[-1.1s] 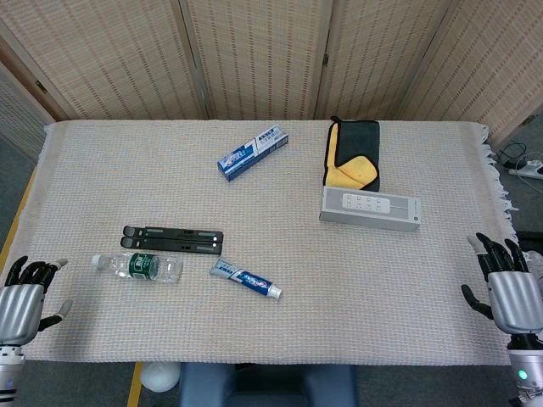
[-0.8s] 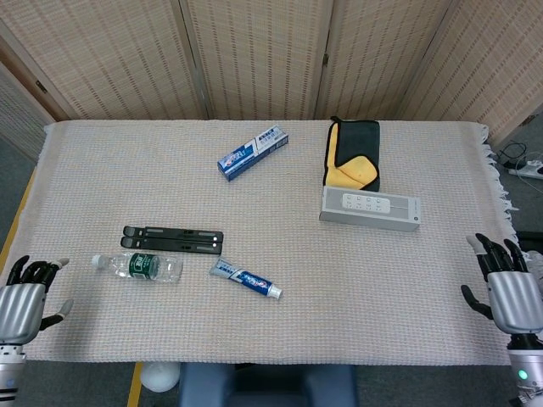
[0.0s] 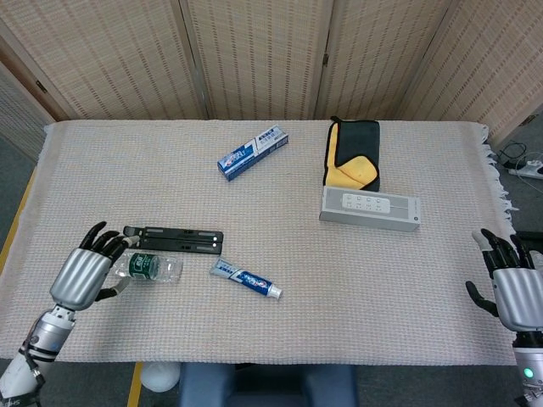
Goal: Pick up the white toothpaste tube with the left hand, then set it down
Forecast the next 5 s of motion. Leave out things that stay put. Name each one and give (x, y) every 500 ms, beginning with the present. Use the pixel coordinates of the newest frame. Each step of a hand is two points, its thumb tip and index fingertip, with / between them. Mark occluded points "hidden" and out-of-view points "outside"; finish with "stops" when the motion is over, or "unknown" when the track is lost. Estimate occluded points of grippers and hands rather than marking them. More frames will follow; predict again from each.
blue and white toothpaste tube: (245, 278) (245, 278) (245, 278) (245, 278) (246, 278) (249, 276) (257, 262) (267, 253) stops
left robot hand: (129, 278)/(138, 237) (209, 288)/(232, 258) (237, 287)/(260, 265) (242, 292)/(262, 274) (242, 290)/(258, 273) (243, 285)/(254, 268) (254, 271)/(261, 250) (265, 261)/(270, 240) stops
right robot hand: (468, 282)/(473, 231) (468, 282)/(473, 231) (469, 282)/(474, 231) (472, 283)/(477, 233) (470, 282)/(474, 232) (453, 276)/(454, 227) (381, 264)/(368, 217) (324, 257)/(301, 213) (310, 251)/(285, 207) (307, 244)/(282, 199) (304, 236)/(279, 191)

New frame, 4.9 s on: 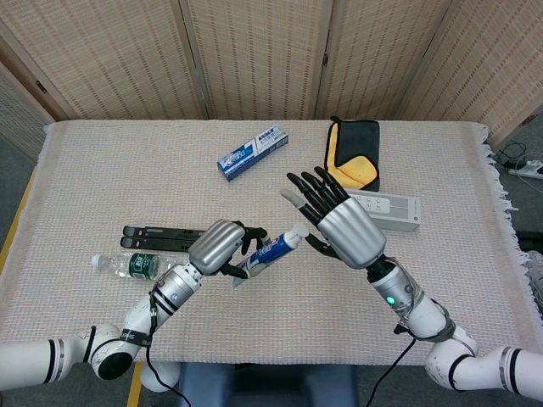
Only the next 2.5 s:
blue and white toothpaste tube: (266, 255) (262, 259) (254, 260) (241, 268) (242, 273) (243, 274)
left robot hand: (265, 265)/(270, 243) (263, 266)/(269, 247) (254, 269)/(260, 249) (238, 276)/(249, 260) (221, 271)/(240, 236) (140, 268)/(144, 226)
right robot hand: (305, 237)/(281, 191) (298, 234)/(270, 190) (305, 234)/(278, 190) (378, 233)/(364, 185) (398, 241)/(387, 192) (442, 257)/(441, 206)

